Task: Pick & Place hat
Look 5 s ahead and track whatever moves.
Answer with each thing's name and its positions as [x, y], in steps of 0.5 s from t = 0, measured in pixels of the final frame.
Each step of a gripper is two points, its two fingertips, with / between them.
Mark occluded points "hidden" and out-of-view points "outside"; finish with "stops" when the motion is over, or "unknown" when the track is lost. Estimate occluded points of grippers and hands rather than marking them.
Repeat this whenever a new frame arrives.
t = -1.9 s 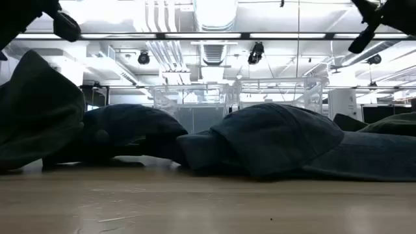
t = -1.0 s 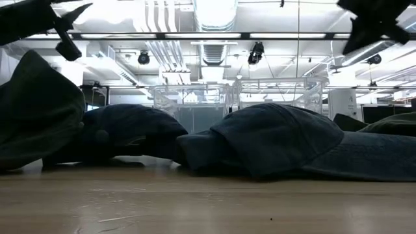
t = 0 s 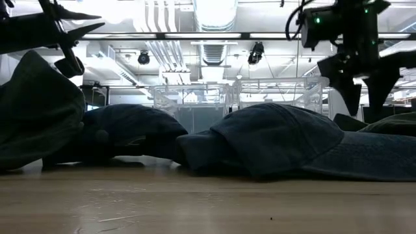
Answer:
olive green cap: [389, 135] [390, 135] [370, 110] [321, 95] [272, 79] [275, 89] [280, 93] [278, 100] [275, 107] stops
clear plastic bin: [190, 118] [181, 119] stops
clear plastic bin: [280, 117] [261, 116] [265, 118] [266, 118] [267, 118] [272, 118] [280, 119] [280, 118] [276, 117] stops
robot's left gripper: [107, 29]/[106, 25] [107, 30]/[106, 26] [108, 37]/[108, 33] [110, 49]/[110, 45] [117, 64]/[117, 60] [118, 65]/[118, 61] [118, 62]/[118, 59] [118, 59]/[118, 55] [117, 57]/[117, 53] [121, 55]/[122, 51] [56, 58]/[54, 56]
robot's right gripper: [375, 117]/[356, 118] [394, 139]/[376, 140] [390, 86]/[390, 86] [317, 24]/[317, 24] [293, 61]/[293, 61] [308, 68]/[308, 68] [312, 78]/[312, 78] [309, 73]/[316, 77] [336, 56]/[347, 63] [324, 44]/[328, 54] [325, 46]/[327, 56]

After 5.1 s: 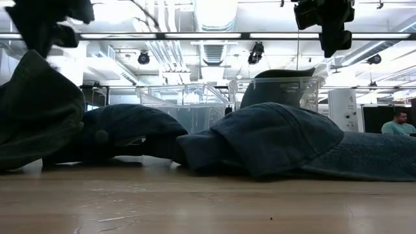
olive green cap: [27, 114] [27, 114] [36, 122] [66, 86] [141, 5] [232, 20] [272, 60] [274, 67] [276, 74] [274, 69] [273, 74]
robot's left gripper: [37, 61]/[34, 59] [10, 82]/[5, 80] [17, 104]/[13, 102] [2, 98]/[2, 98] outside [214, 18]/[214, 17] [248, 67]/[248, 66] [247, 73]/[248, 72] [250, 68]/[250, 67] [241, 72]/[242, 71] [209, 67]/[212, 65]
robot's right gripper: [325, 47]/[327, 56] [325, 47]/[326, 56] [324, 48]/[326, 58] [324, 49]/[326, 58] [325, 49]/[326, 58] [334, 30]/[338, 40] [333, 11]/[340, 22] [307, 36]/[317, 47] [297, 56]/[305, 63] [296, 63]/[296, 63] [300, 64]/[300, 64]

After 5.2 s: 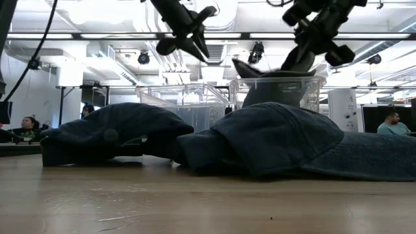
olive green cap: [276, 109] [275, 111] [273, 113] [272, 115] [269, 117] [265, 118] stops
olive green cap: [273, 79] [270, 103] [269, 108] [267, 114] hidden hidden hidden hidden hidden hidden hidden
blue denim cap: [119, 133] [119, 133] [119, 133] [119, 133] [119, 133] [119, 133] [119, 133] [119, 133] [98, 140] stops
clear plastic bin: [278, 117] [276, 117] [276, 117] [276, 117] [270, 117] [262, 117] stops
robot's left gripper: [204, 60]/[207, 57] [210, 53]/[213, 50] [210, 53]/[213, 50] [209, 56]/[212, 54] [207, 66]/[211, 63] [209, 64]/[212, 61] [162, 69]/[163, 67] [114, 118]/[114, 116] [95, 117]/[96, 110] [64, 23]/[64, 8] [89, 101]/[91, 97]
robot's right gripper: [297, 65]/[297, 66] [291, 71]/[298, 77] [315, 56]/[324, 63] [292, 63]/[297, 66] [295, 92]/[297, 93] [291, 80]/[293, 81] [308, 60]/[310, 61] [321, 62]/[322, 63] [321, 68]/[322, 69] [324, 79]/[324, 80] [333, 75]/[332, 78]

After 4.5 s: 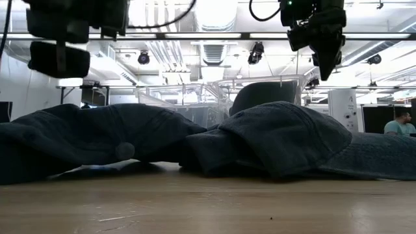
blue denim cap: [95, 140] [95, 140] [99, 137] [107, 136] [110, 142] [110, 142] [127, 134] [144, 139] [167, 137] [193, 131] [197, 132]
blue denim cap: [307, 142] [307, 142] [307, 142] [312, 142] [320, 142] [320, 142] [324, 142] [336, 142] [350, 142] [364, 143] [368, 145]
blue denim cap: [257, 142] [257, 142] [257, 142] [261, 140] [268, 138] [268, 138] [270, 138] [278, 138] [285, 139] [291, 141] [292, 142]
robot's left gripper: [64, 23]/[64, 8] [89, 101]/[91, 97] [87, 133]/[89, 130] [99, 134]/[100, 130] [92, 135]/[92, 130] [87, 135]/[87, 128] [91, 144]/[91, 138] [81, 156]/[79, 148] [100, 110]/[99, 99] [128, 74]/[127, 61] [121, 82]/[121, 69]
robot's right gripper: [324, 79]/[324, 80] [333, 75]/[332, 78] [355, 73]/[354, 75] [358, 81]/[356, 84] [353, 77]/[352, 80] [351, 77]/[350, 80] [351, 77]/[350, 80] [354, 73]/[354, 77] [358, 51]/[357, 57] [360, 58]/[357, 66] [352, 64]/[347, 77]

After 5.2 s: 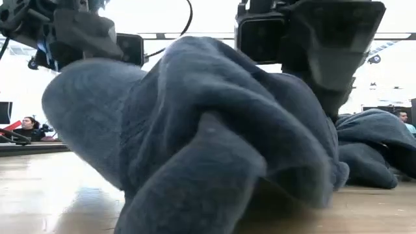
blue denim cap: [195, 133] [228, 143] [228, 144] [181, 129] [148, 102] [175, 29] [180, 43] [180, 87] [180, 100] [176, 99] [174, 110]
blue denim cap: [369, 148] hidden hidden hidden [351, 143] stops
clear plastic bin: hidden hidden hidden hidden hidden [180, 119] [180, 119] [180, 119] [177, 118] [170, 118] [170, 118]
robot's left gripper: [120, 71]/[120, 57] [134, 117]/[136, 103] [177, 67]/[179, 52] [176, 81]/[178, 69] [137, 40]/[137, 40] outside [166, 27]/[166, 27] [176, 82]/[176, 82] [179, 98]/[178, 98] [178, 79]/[177, 83] [163, 55]/[162, 58]
robot's right gripper: [331, 95]/[326, 108] [267, 118]/[265, 129] [245, 120]/[245, 129] [214, 78]/[214, 88] [253, 15]/[251, 30] outside/[270, 2] [264, 7]/[266, 13] [268, 5]/[269, 12] [268, 5]/[269, 12] [268, 5]/[270, 12] [297, 10]/[298, 17]

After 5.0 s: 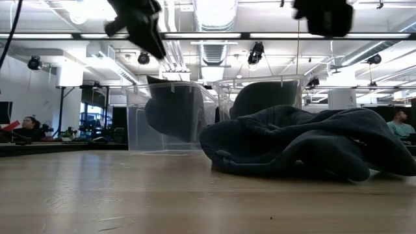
blue denim cap: [351, 143] [351, 143] [308, 147] [265, 151] [231, 155] [228, 156] [207, 160] [184, 147] [177, 92] [190, 27] [195, 40]
blue denim cap: [270, 140] [270, 140] hidden hidden hidden hidden hidden hidden [168, 162] [157, 147] [157, 147]
robot's left gripper: [163, 55]/[162, 58] [146, 12]/[143, 2] [154, 113]/[157, 105] [145, 104]/[147, 94] [156, 35]/[152, 17] [173, 92]/[169, 76] [137, 152]/[131, 141] [130, 164]/[123, 155] [73, 77]/[64, 58] outside outside
robot's right gripper: [297, 10]/[298, 17] [363, 97]/[367, 98] [316, 121]/[321, 124] outside/[248, 13] [414, 65]/outside outside [371, 105]/[398, 153] [326, 88]/[342, 127] [275, 29]/[275, 30] outside [211, 24]/[211, 24]

